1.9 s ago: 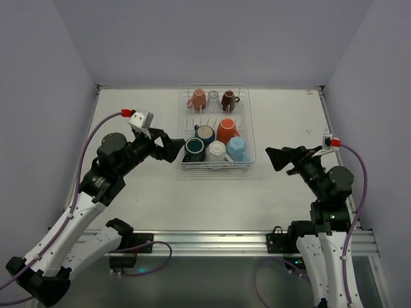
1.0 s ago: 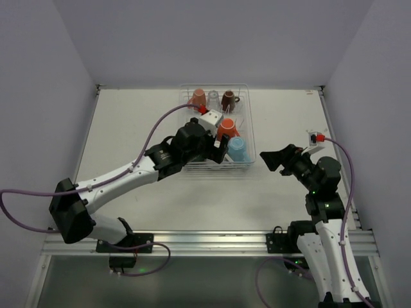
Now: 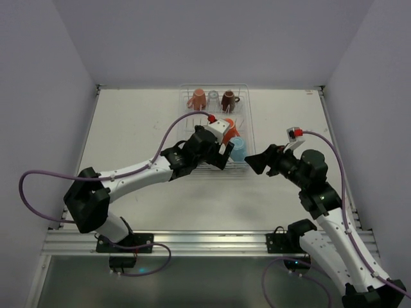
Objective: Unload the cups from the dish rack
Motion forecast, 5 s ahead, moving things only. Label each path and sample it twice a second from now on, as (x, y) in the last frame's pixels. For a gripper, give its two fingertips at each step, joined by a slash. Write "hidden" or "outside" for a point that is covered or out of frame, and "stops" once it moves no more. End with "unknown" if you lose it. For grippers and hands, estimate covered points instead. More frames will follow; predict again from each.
white mug: (217, 152) (217, 152) (217, 152) (217, 152) (215, 143) (215, 148) (220, 148) (227, 148) (249, 131) (273, 109) (284, 104)
robot's left gripper: (209, 145)/(228, 156) (209, 145)/(227, 155) (210, 143)/(228, 152) (211, 143)/(226, 151) (201, 131)/(218, 138) (203, 138)/(216, 149) (210, 134)/(221, 148) (214, 132)/(222, 148) (202, 133)/(215, 151) (173, 138)/(194, 149) (173, 153)/(193, 164)
robot's right gripper: (246, 158)/(257, 156) (245, 159)/(257, 158) (245, 159)/(256, 158) (244, 159)/(257, 157) (240, 146)/(249, 149) (232, 139)/(237, 146) (231, 145)/(227, 150) (238, 150)/(234, 151) (233, 147)/(232, 147) (256, 95)/(258, 96) (275, 106)/(276, 107)

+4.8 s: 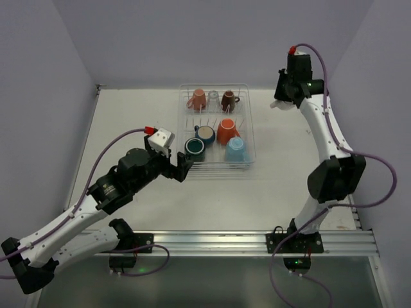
white mug: (285, 100) (281, 111) (277, 119) stops
light blue mug: (236, 150) (236, 150) (236, 150) (236, 150) (236, 150) (236, 150) (236, 149) (232, 142) (227, 140) (225, 143) (229, 147)
robot's left gripper: (172, 151)/(193, 162) (173, 153)/(194, 165) (178, 157)/(198, 169) (203, 149)/(221, 161) (223, 144)/(243, 150) (227, 143)/(248, 147) (228, 144)/(245, 147) (224, 137)/(243, 143) (214, 133)/(230, 142) (215, 135)/(227, 145) (211, 135)/(224, 146)
robot's right gripper: (278, 95)/(279, 95) (268, 116)/(270, 116) (265, 118)/(275, 119) (269, 100)/(291, 104) (264, 126)/(282, 130) (259, 125)/(275, 127) (254, 128)/(270, 128) (255, 132)/(268, 132) (246, 137)/(252, 141) (235, 140)/(231, 143) (235, 143)/(234, 143)

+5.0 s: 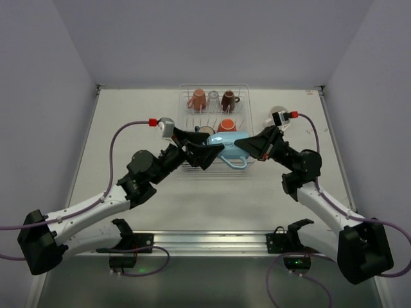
light blue mug: (230, 147) (257, 128) (302, 125) (308, 127) (306, 126) (304, 123) stops
robot's left gripper: (209, 134)/(223, 145) (175, 132)/(198, 138) (170, 154)/(193, 163) (173, 156)/(194, 167) (173, 156)/(194, 167) (176, 153)/(198, 164) (207, 134)/(228, 142) (217, 125)/(240, 124) (216, 127)/(237, 124) (219, 127)/(236, 126) (220, 126)/(238, 126)
robot's right gripper: (235, 143)/(234, 143) (249, 125)/(250, 126) (302, 119)/(304, 120) (303, 117)/(304, 118) (299, 117)/(300, 118) (295, 106)/(308, 111) (291, 112)/(308, 122) (270, 135)/(284, 139) (261, 140)/(274, 142) (258, 142)/(271, 142) (258, 140)/(269, 141)

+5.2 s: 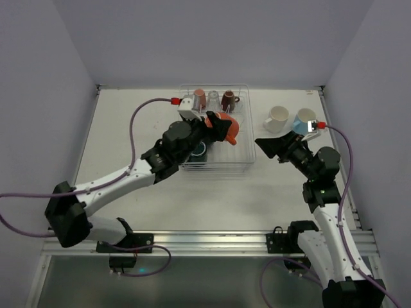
large orange mug: (223, 126) (219, 138) (226, 142) (233, 147) (251, 147) (278, 147) (284, 145) stops
robot's left gripper: (213, 120)/(230, 121) (211, 128)/(222, 134) (221, 133)/(229, 139) (221, 134)/(229, 141) (183, 133)/(203, 137) (177, 147)/(200, 154) (180, 144)/(203, 153) (185, 148)/(206, 157) (189, 145)/(210, 153) stops
robot's right gripper: (257, 140)/(265, 142) (244, 147)/(243, 144) (234, 147)/(230, 147) (235, 148)/(235, 148) (254, 132)/(254, 132) (276, 146)/(277, 146) (275, 146)/(276, 146) (267, 139)/(285, 142) (269, 124)/(291, 128) (263, 125)/(285, 128) (257, 124)/(278, 126)

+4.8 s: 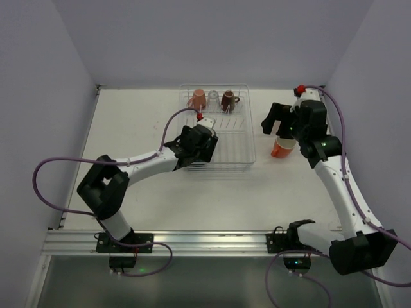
dark green mug: hidden (196, 144) (202, 145) (208, 146) (223, 162) (248, 187) (258, 197) stops
robot's left gripper: (190, 145)/(208, 152) (185, 135)/(206, 140) (191, 138)/(207, 141) (197, 139)/(207, 143) (179, 131)/(196, 133) (169, 142)/(192, 146) (177, 140)/(200, 144) (190, 137)/(212, 141) (196, 133)/(217, 135) (198, 134)/(218, 136) (192, 138)/(211, 140)
robot's right gripper: (263, 123)/(285, 126) (242, 132)/(257, 134) (217, 145)/(219, 145) (212, 146)/(211, 146) (218, 148)/(218, 148) (249, 192)/(250, 191) (247, 198)/(248, 198) (235, 191)/(255, 189) (233, 188)/(254, 184) (231, 190)/(251, 185) (231, 183)/(249, 178)

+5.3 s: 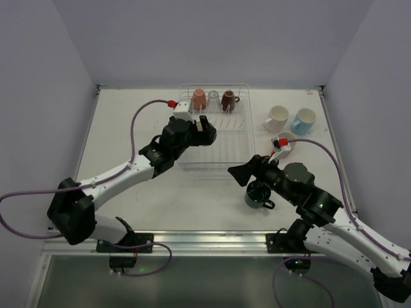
round dark blue mug: (205, 133) (208, 136) (212, 139) (228, 147) (255, 159) (288, 172) (286, 176) (282, 175) stops
robot's left gripper: (195, 129)/(214, 130) (201, 131)/(212, 132) (208, 135)/(212, 136) (206, 136)/(209, 135) (171, 138)/(191, 141) (155, 152)/(178, 157) (158, 154)/(180, 161) (163, 154)/(185, 161) (191, 119)/(213, 122) (188, 97)/(207, 99) (188, 85)/(206, 89)
robot's right gripper: (228, 169)/(242, 166) (213, 156)/(221, 151) (204, 158)/(210, 149) (205, 153)/(206, 152) (252, 154)/(254, 155) (281, 165)/(283, 166) (277, 170)/(278, 171) (271, 159)/(282, 167) (271, 152)/(282, 156) (257, 164)/(266, 165) (254, 165)/(263, 165)

